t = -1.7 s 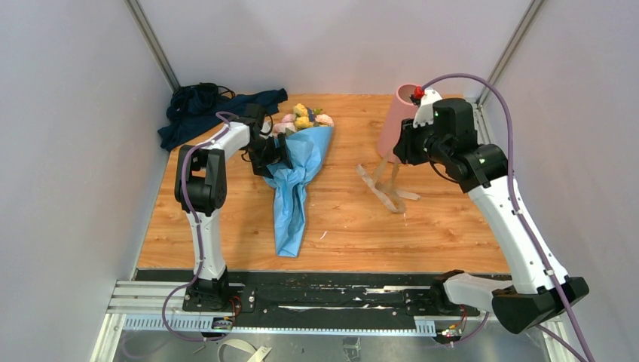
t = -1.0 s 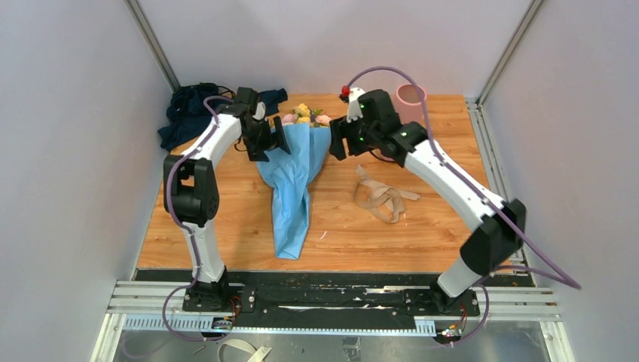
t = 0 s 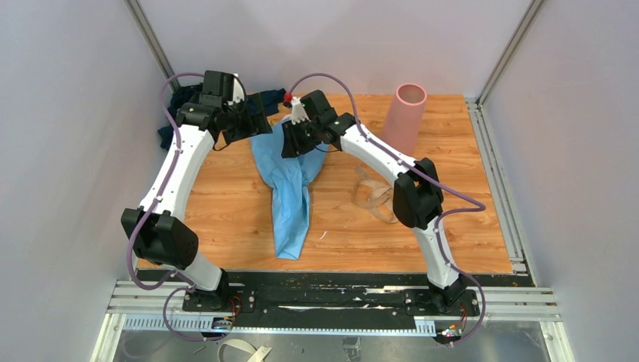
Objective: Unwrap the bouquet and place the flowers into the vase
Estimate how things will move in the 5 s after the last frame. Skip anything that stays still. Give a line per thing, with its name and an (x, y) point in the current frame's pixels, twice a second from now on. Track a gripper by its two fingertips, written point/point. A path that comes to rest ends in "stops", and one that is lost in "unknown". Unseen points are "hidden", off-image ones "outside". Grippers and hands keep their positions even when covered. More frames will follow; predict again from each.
blue wrapping paper: (290, 177) (290, 177) (290, 177) (290, 177) (290, 177) (290, 177) (288, 180) (281, 188) (271, 195) (261, 197) (255, 192)
pink rose stem with bud: hidden hidden (284, 162) (282, 162) (280, 162) (280, 162) (278, 163) (274, 168) (273, 172) hidden (272, 168)
robot's left gripper: (247, 137)/(272, 130) (235, 132)/(259, 123) (238, 129)/(263, 121) (269, 154)/(296, 162) (285, 180)/(308, 190) (290, 191)/(296, 194) (275, 190)/(275, 190) (251, 200)/(251, 200) (217, 208)/(237, 211) (258, 186)/(284, 188) (267, 212)/(285, 214)
robot's right gripper: (283, 156)/(289, 153) (255, 157)/(259, 155) (290, 151)/(297, 148) (333, 114)/(343, 112) (326, 107)/(335, 104) (325, 117)/(334, 114) (325, 128)/(333, 125) (307, 155)/(314, 151) (302, 176)/(308, 173) (303, 196)/(311, 191) (304, 198)/(311, 194)

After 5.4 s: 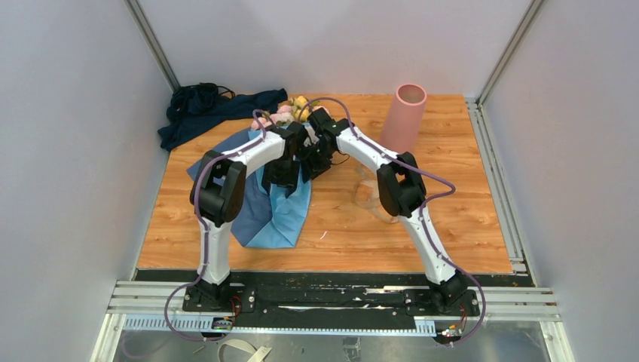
blue wrapping paper: (256, 182) (257, 169) (257, 169) (257, 169) (258, 169) (267, 168) (276, 168) (284, 169) stops
robot's left gripper: (270, 194)/(287, 196) (263, 177)/(283, 179) (240, 148)/(262, 142) (258, 156)/(263, 154) (274, 147)/(274, 147) (321, 166)/(321, 166) (348, 173)/(348, 173) (334, 162)/(352, 163) (266, 178)/(290, 177) (262, 191)/(285, 188) (267, 199)/(285, 198)
robot's right gripper: (304, 182)/(311, 180) (304, 170)/(311, 167) (314, 165)/(321, 162) (318, 169)/(326, 166) (317, 160)/(324, 158) (348, 134)/(357, 132) (355, 115)/(364, 112) (357, 116)/(362, 115) (324, 154)/(328, 152) (319, 185)/(324, 182) (305, 212)/(311, 204)

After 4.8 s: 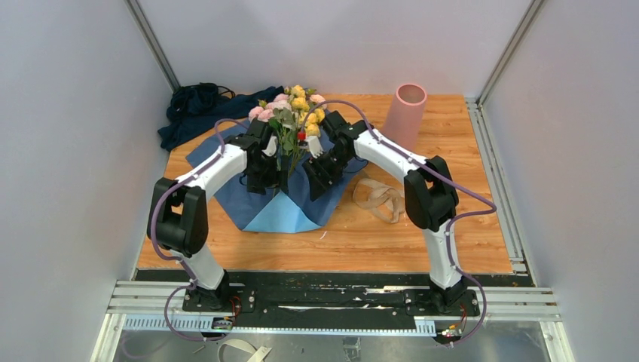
blue wrapping paper: (284, 169) (284, 169) (284, 169) (284, 173) (284, 177) (284, 179) stops
robot's left gripper: (265, 194)/(288, 192) (279, 205)/(281, 205) (274, 213)/(274, 213) (261, 240)/(272, 238) (254, 260)/(271, 256) (249, 269)/(268, 267) (253, 250)/(273, 249) (282, 231)/(298, 230) (279, 240)/(294, 240) (246, 165)/(273, 160) (245, 164)/(270, 158)
robot's right gripper: (311, 200)/(320, 192) (304, 216)/(311, 208) (304, 211)/(311, 203) (303, 211)/(311, 203) (308, 213)/(316, 206) (313, 208)/(322, 201) (321, 212)/(331, 205) (314, 193)/(324, 185) (314, 160)/(326, 151) (301, 141)/(317, 138) (289, 156)/(297, 154)

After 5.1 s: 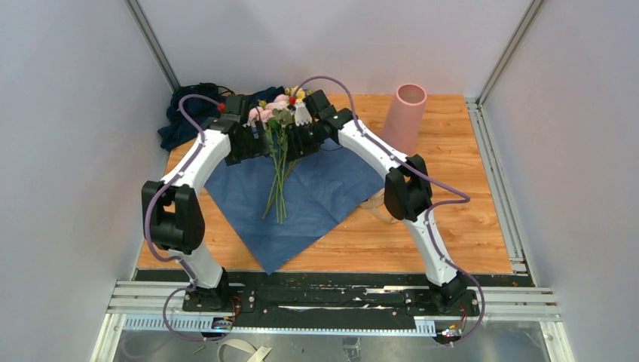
pink rose stem with bud: (271, 147) (271, 147) (271, 147) (256, 153) (247, 158) (246, 159) (246, 159) (255, 134) (277, 88) (294, 77) (301, 77)
robot's left gripper: (241, 162)/(265, 155) (237, 166)/(261, 155) (238, 172)/(262, 162) (239, 173)/(262, 163) (245, 174)/(268, 163) (261, 179)/(276, 163) (259, 178)/(266, 170) (267, 153)/(267, 153) (283, 110)/(283, 110) (300, 122)/(300, 122) (301, 119)/(301, 119)
robot's right gripper: (287, 161)/(295, 159) (282, 188)/(289, 184) (278, 195)/(284, 191) (281, 194)/(281, 194) (285, 185)/(285, 185) (300, 183)/(300, 183) (310, 181)/(310, 181) (316, 181)/(316, 181) (288, 123)/(303, 116) (278, 93)/(292, 88) (287, 98)/(301, 94)

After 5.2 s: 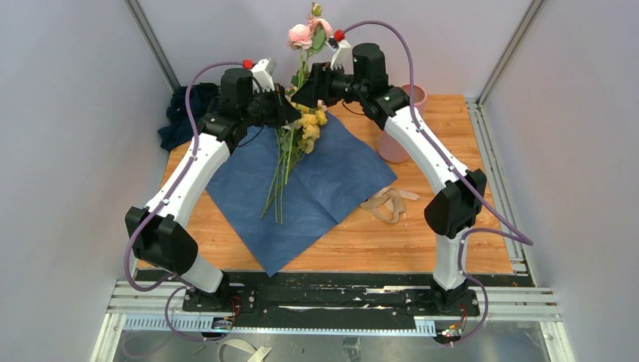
pink rose stem with bud: (303, 76) (302, 76) (320, 64) (370, 33) (397, 29) (415, 34) (424, 49) (420, 67) (425, 68) stops
robot's left gripper: (302, 115)/(302, 115) (303, 115)/(303, 115) (303, 116)/(304, 116) (289, 119)/(312, 118) (291, 121)/(314, 120) (293, 125)/(315, 124) (293, 128)/(315, 127) (289, 127)/(313, 123) (270, 151)/(293, 147) (255, 178)/(274, 178) (256, 186)/(271, 186)
robot's right gripper: (292, 98)/(307, 95) (294, 92)/(308, 90) (294, 92)/(294, 92) (348, 42)/(349, 42) (439, 4)/(439, 4) (448, 12)/(448, 11) (412, 64)/(413, 64) (402, 76)/(416, 73) (412, 72)/(427, 68) (398, 88)/(405, 86) (394, 90)/(401, 88)

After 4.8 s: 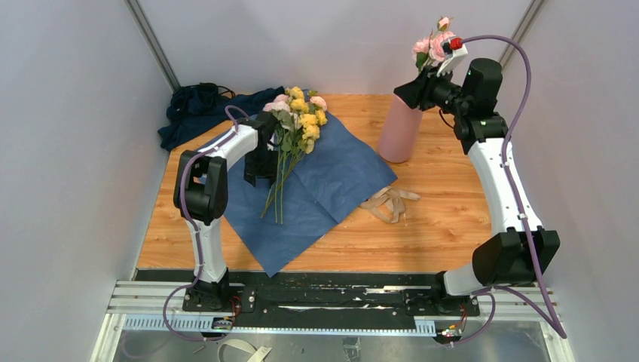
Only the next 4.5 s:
peach flower stem: (298, 143) (298, 143) (295, 144) (291, 133) (288, 121) (285, 112) (283, 104) (287, 87) (307, 51) (333, 26)
yellow flower stem: (292, 139) (292, 139) (291, 141) (297, 140) (304, 139) (308, 139) (308, 139) (307, 139) (304, 138) (302, 137)
robot's left gripper: (255, 186)/(270, 186) (258, 185)/(273, 186) (266, 189)/(266, 189) (271, 157)/(271, 157) (272, 147)/(272, 147) (275, 149)/(275, 149) (275, 154)/(275, 154) (273, 169)/(273, 169) (258, 169)/(285, 167) (265, 168)/(291, 165)
robot's right gripper: (395, 89)/(401, 88) (393, 91)/(399, 89) (392, 90)/(398, 89) (346, 104)/(351, 100) (289, 125)/(300, 123) (280, 133)/(290, 137) (275, 127)/(281, 131) (275, 129)/(275, 129) (281, 92)/(281, 92) (324, 47)/(324, 47)

